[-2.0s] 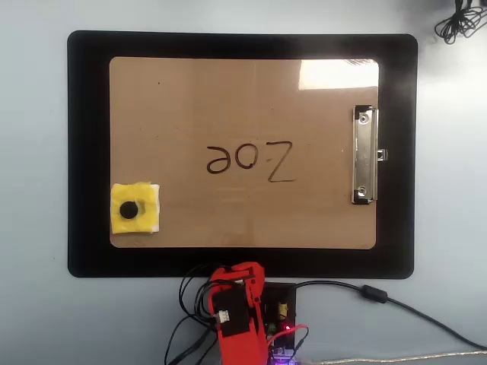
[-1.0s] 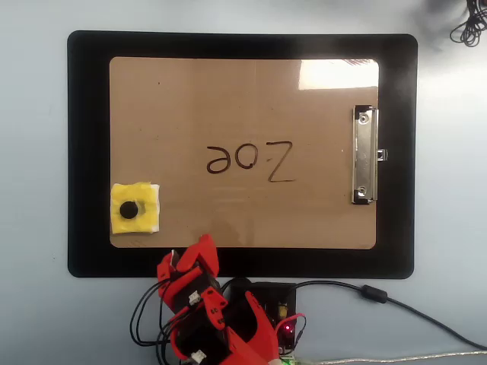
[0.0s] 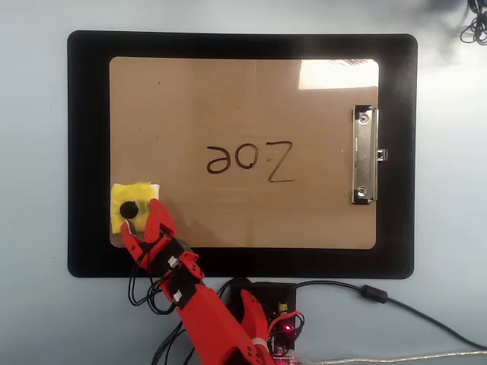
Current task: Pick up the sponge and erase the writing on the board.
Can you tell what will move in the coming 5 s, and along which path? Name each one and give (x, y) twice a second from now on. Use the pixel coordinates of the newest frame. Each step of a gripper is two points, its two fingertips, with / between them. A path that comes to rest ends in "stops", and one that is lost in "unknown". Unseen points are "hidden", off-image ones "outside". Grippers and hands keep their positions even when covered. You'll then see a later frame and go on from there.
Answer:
yellow sponge with black knob: (135, 208) (134, 208) (155, 205) (212, 201) (271, 198) (291, 174) (290, 154) (277, 148) (270, 154) (262, 161) (257, 168)
red robot gripper: (125, 222)/(153, 200) (117, 212)/(140, 192) (140, 207)/(161, 193) (199, 196)/(223, 192) (262, 186)/(285, 192) (285, 161)/(306, 168) (285, 140)/(305, 146) (273, 133)/(292, 137) (265, 138)/(283, 141) (257, 143)/(274, 146) (252, 150)/(268, 152)

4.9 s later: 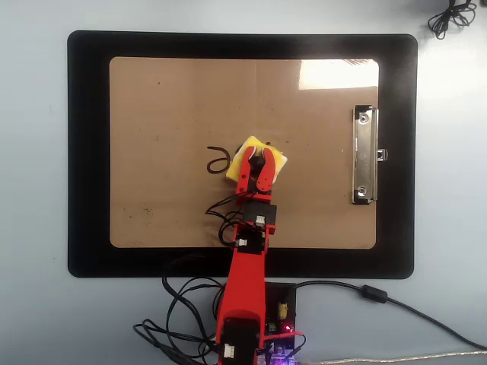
yellow sponge with black knob: (256, 166) (260, 178) (264, 194) (257, 157) (244, 151) (233, 153) (229, 191) (221, 205) (207, 166) (217, 186) (251, 188)
red robot gripper: (251, 148)/(267, 149) (257, 160)/(272, 162) (261, 176)/(275, 179) (253, 138)/(268, 140) (239, 132)/(254, 133) (227, 134)/(242, 135) (222, 174)/(237, 173) (213, 188)/(228, 186) (198, 149)/(213, 147) (209, 169)/(224, 167) (246, 169)/(261, 171)

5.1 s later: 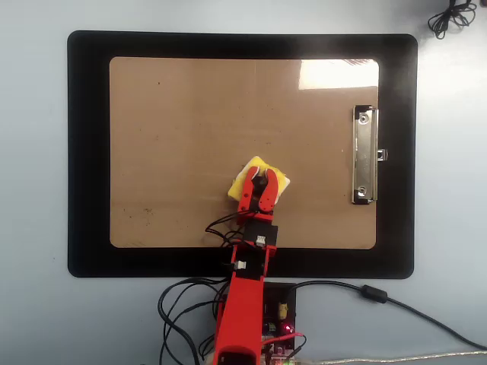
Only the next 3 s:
yellow sponge with black knob: (259, 186) (234, 176) (145, 219) (137, 214) (133, 211) stops
red robot gripper: (255, 167)/(269, 170) (228, 158)/(243, 158) (124, 209)/(138, 198) (112, 207)/(132, 192) (115, 214)/(149, 196) (233, 265)/(254, 261) (234, 270)/(254, 265)

